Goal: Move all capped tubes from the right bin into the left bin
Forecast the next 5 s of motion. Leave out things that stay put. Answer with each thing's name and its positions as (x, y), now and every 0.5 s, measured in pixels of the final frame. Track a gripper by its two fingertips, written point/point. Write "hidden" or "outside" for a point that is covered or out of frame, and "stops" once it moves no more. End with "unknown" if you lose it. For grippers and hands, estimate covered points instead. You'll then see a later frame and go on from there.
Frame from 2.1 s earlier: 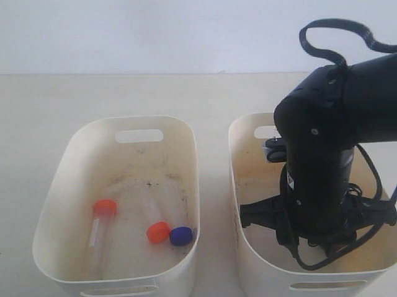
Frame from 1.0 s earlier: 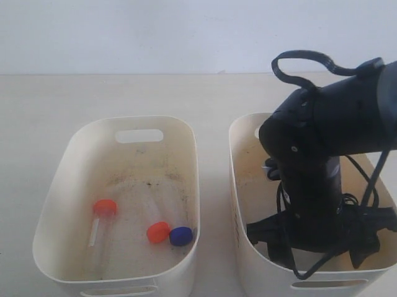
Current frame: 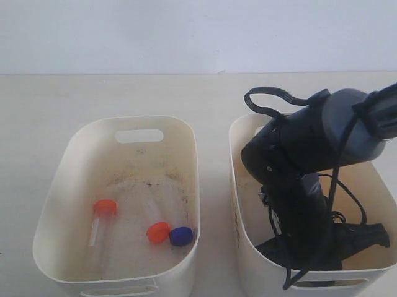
robot's right gripper: (331, 290)/(331, 290) (330, 293)/(377, 279) (329, 293)/(374, 279) outside/(366, 293) outside (329, 250)/(329, 250) (312, 238)/(345, 227) (317, 240)/(353, 227) (316, 241)/(353, 227) (326, 253)/(362, 237) (335, 249)/(359, 237)

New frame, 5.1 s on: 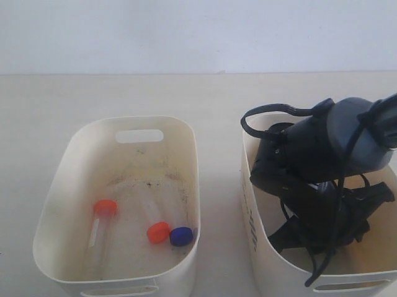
clear tube with blue cap: hidden hidden hidden (329, 141) hidden (220, 66) (151, 66) (80, 121) (116, 209) (141, 262) (140, 264)
cream bin with checkered mark: (324, 207) (320, 202) (317, 196) stops
clear tube with orange cap: (100, 236) (100, 236) (100, 236) (100, 236) (100, 236) (100, 236) (100, 236) (100, 236) (102, 235) (107, 232) (107, 232)
robot's right gripper: (335, 248)/(359, 236) (309, 208)/(334, 200) (303, 168)/(332, 161) (318, 125)/(352, 121) (281, 92)/(314, 87) (194, 76)/(226, 72) (132, 75)/(170, 78) (69, 162)/(109, 154) (52, 181)/(139, 156) (52, 195)/(145, 158) (52, 193)/(145, 158)

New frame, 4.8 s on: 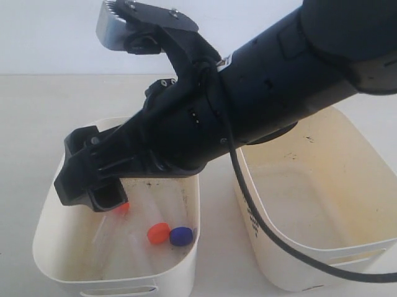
robot's right gripper: (52, 195)/(145, 159) (52, 192)/(145, 157) (55, 141)/(151, 127) (193, 37)/(196, 37) outside outside outside outside outside outside outside

